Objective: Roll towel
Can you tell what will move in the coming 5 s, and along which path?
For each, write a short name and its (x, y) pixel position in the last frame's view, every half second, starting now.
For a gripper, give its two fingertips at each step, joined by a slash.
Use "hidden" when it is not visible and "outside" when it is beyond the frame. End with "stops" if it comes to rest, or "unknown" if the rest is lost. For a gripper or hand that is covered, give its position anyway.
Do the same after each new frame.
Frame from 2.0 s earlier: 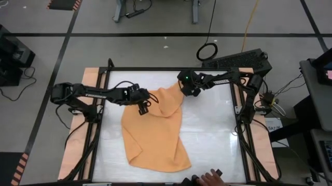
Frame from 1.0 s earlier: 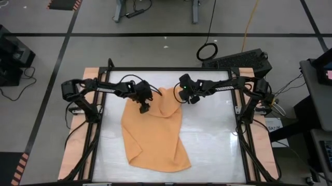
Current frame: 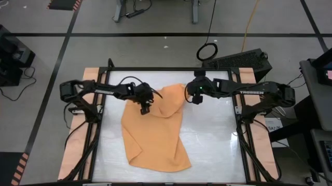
orange towel: (155, 129) (156, 125) (156, 122) stops
robot's left gripper: (150, 100)/(151, 106) (154, 100)/(154, 101) (151, 96)/(152, 99) (154, 91)/(155, 97) (155, 92)/(156, 97) (156, 95)/(156, 96) (152, 106)/(152, 106) (147, 109)/(147, 113) (146, 114)/(145, 119) (143, 111)/(141, 116) (148, 110)/(147, 115)
robot's right gripper: (189, 83)/(189, 83) (189, 83)/(189, 83) (192, 91)/(192, 91) (190, 94)/(190, 94) stops

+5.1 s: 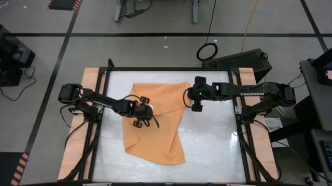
robot's left gripper: (149, 109)/(148, 113) (147, 105)/(147, 107) (147, 102)/(147, 108) (147, 98)/(148, 105) (147, 102)/(147, 105) (147, 104)/(147, 104) (146, 98)/(146, 98) (144, 94)/(144, 95) stops
robot's right gripper: (189, 94)/(189, 94) (189, 94)/(189, 94) (189, 94)/(189, 94) (189, 94)/(189, 94) (189, 94)/(189, 94) (190, 95)/(190, 95) (197, 103)/(198, 100) (205, 109)/(206, 101) (206, 110)/(207, 102) (208, 106)/(209, 102) (208, 104)/(208, 104)

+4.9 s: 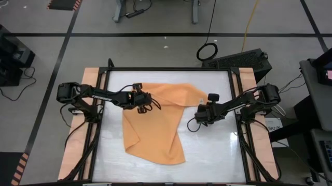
robot's left gripper: (145, 94)/(146, 95) (143, 85)/(143, 85) (139, 80)/(139, 81) (140, 81)/(140, 82) (140, 82)/(141, 82) (133, 74)/(133, 74) (136, 80)/(136, 80) (138, 81)/(138, 81) (138, 82)/(138, 82) (142, 85)/(142, 86) (142, 86)/(143, 86)
robot's right gripper: (209, 105)/(209, 104) (206, 99)/(206, 99) (205, 110)/(205, 106) (201, 110)/(202, 105) (201, 108)/(201, 107) (189, 96)/(189, 96) (189, 96)/(189, 96) (189, 98)/(190, 93) (186, 92)/(187, 88) (187, 89)/(189, 84) (186, 92)/(188, 87)

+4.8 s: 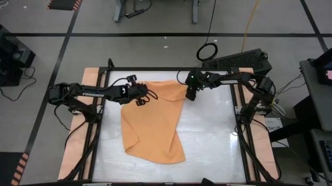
orange towel: (154, 119) (154, 119) (152, 123) (151, 125) (151, 125) (152, 124) (152, 124) (152, 124) (152, 124) (153, 121) (162, 107)
robot's left gripper: (142, 86)/(143, 86) (142, 86)/(143, 86) (142, 86)/(142, 86) (143, 86)/(143, 86) (143, 86)/(143, 86) (143, 86)/(143, 86) (143, 86)/(143, 86) (143, 86)/(143, 86) (143, 86)/(143, 86) (146, 79)/(146, 79) (139, 50)/(139, 50)
robot's right gripper: (187, 91)/(189, 87) (187, 89)/(187, 89) (191, 100)/(191, 99) (186, 98)/(187, 93) (186, 101)/(186, 95) (186, 101)/(186, 97) (186, 99)/(186, 98) (184, 98)/(184, 95) (185, 99)/(185, 99) (190, 87)/(190, 87) (206, 54)/(206, 54)

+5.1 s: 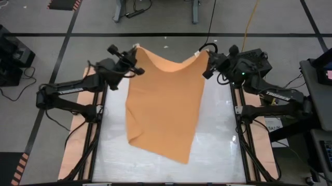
orange towel: (164, 104) (165, 105) (164, 111) (164, 114) (164, 114) (164, 114) (164, 114) (164, 114) (165, 114) (163, 115) (162, 115)
robot's left gripper: (136, 46)/(136, 46) (137, 60)/(137, 60) (135, 72)/(135, 73) (141, 75)/(142, 75) (139, 74)/(141, 77) (138, 97)/(140, 104) (144, 122)/(142, 128) (143, 128)/(142, 130) (145, 128)/(145, 129) (131, 130)/(131, 130) (135, 120)/(136, 127)
robot's right gripper: (207, 51)/(207, 51) (203, 54)/(203, 54) (201, 81)/(201, 81) (202, 84)/(202, 84) (199, 81)/(199, 81) (199, 82)/(199, 82) (199, 82)/(199, 82) (198, 83)/(198, 83) (198, 82)/(198, 82) (200, 80)/(200, 80) (201, 79)/(201, 79)

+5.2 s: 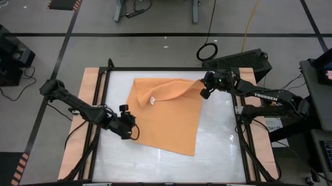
orange towel: (162, 115) (162, 115) (162, 115) (162, 115) (162, 115) (162, 115) (162, 115) (163, 114) (166, 106) stops
robot's left gripper: (135, 117)/(136, 124) (120, 126)/(121, 132) (135, 110)/(135, 117) (143, 105)/(140, 109) (144, 106)/(141, 108) (143, 107)/(141, 109) (146, 106)/(146, 106) (155, 93)/(155, 93) (142, 57)/(142, 57) (136, 60)/(136, 60) (137, 45)/(137, 45)
robot's right gripper: (200, 80)/(200, 80) (200, 80)/(200, 80) (200, 81)/(200, 81) (200, 81)/(200, 81) (200, 81)/(200, 81) (200, 81)/(200, 81) (200, 81)/(200, 81) (203, 74)/(203, 74) (212, 51)/(212, 51) (214, 59)/(214, 59) (204, 46)/(204, 46)

